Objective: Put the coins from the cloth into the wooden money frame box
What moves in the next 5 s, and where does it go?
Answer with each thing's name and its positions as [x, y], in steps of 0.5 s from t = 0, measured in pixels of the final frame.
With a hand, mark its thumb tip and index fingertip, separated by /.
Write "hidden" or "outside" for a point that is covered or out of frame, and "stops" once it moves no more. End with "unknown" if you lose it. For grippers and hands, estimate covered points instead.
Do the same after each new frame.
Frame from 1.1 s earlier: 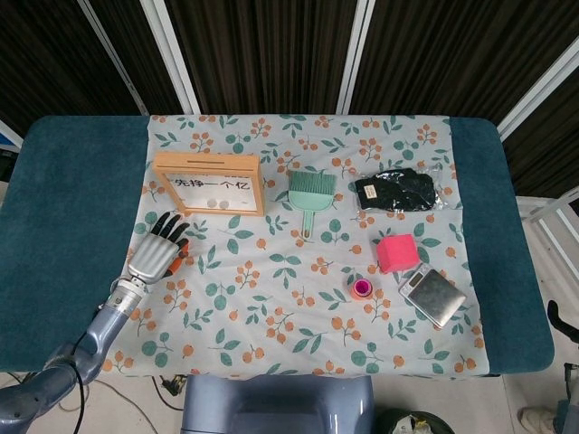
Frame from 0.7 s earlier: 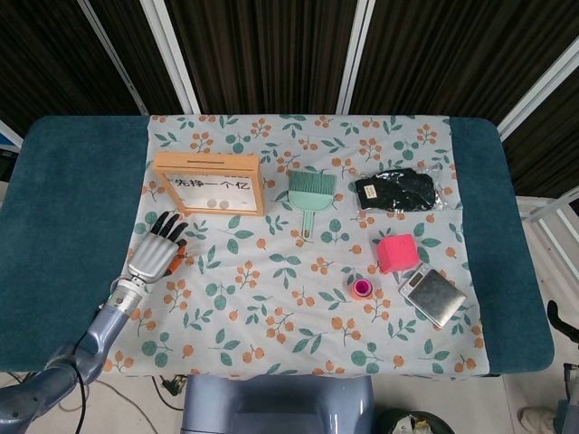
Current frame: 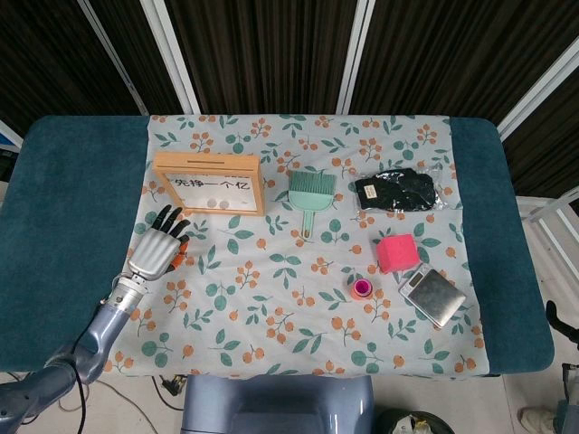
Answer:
silver coin: hidden [196, 244] [181, 184] hidden hidden hidden hidden hidden hidden hidden hidden
left robot hand: [182, 255]/[183, 250] [199, 247]/[201, 241] [181, 186]/[184, 180] [189, 162]/[193, 156] [191, 154]/[195, 148] [187, 156]/[190, 150] [191, 157]/[193, 151] [200, 160]/[202, 154] [202, 161]/[204, 156] stops

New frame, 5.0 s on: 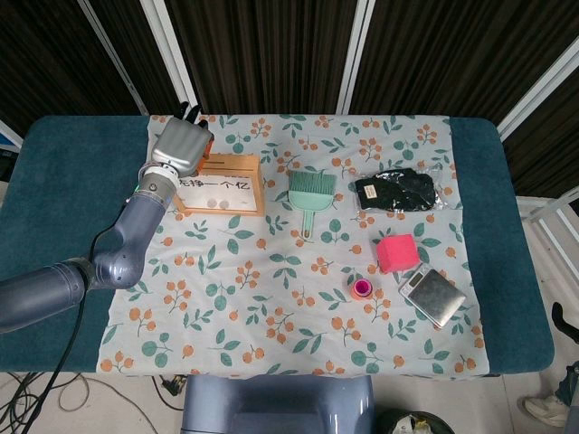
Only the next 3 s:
left robot hand: [203, 159]/[206, 155] [204, 160]/[208, 156] [203, 160]/[207, 155] [199, 154]/[208, 143] [175, 141]/[189, 116] [96, 202]/[107, 167] [54, 264]/[60, 228]
right robot hand: [556, 303]/[577, 254] [556, 303]/[577, 254] [556, 303]/[577, 254] [556, 303]/[577, 254] [548, 300]/[571, 252] [517, 299]/[536, 247] [506, 303]/[516, 250]

